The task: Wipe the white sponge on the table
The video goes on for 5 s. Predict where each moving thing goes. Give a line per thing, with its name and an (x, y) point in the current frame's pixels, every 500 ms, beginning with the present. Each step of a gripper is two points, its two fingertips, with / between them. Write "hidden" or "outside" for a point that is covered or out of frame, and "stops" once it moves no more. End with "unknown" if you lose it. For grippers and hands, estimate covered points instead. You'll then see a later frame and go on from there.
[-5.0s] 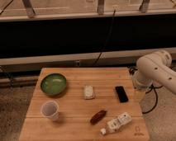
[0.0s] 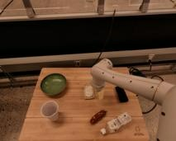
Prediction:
robot's right gripper: (100, 100)/(90, 86) (99, 101)/(89, 87) (99, 102)/(89, 89) (99, 102)/(89, 89) (98, 103)/(89, 89) (98, 103)/(89, 89) (98, 103)/(89, 89) (97, 103)/(88, 90) stops

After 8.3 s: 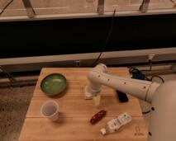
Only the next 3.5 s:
robot's right gripper: (96, 106)/(87, 92) (96, 106)/(87, 92) (96, 106)/(88, 92) (96, 106)/(87, 92) (97, 102)/(86, 90) (96, 100)/(83, 90) (95, 100)/(81, 91) (95, 98)/(80, 90)

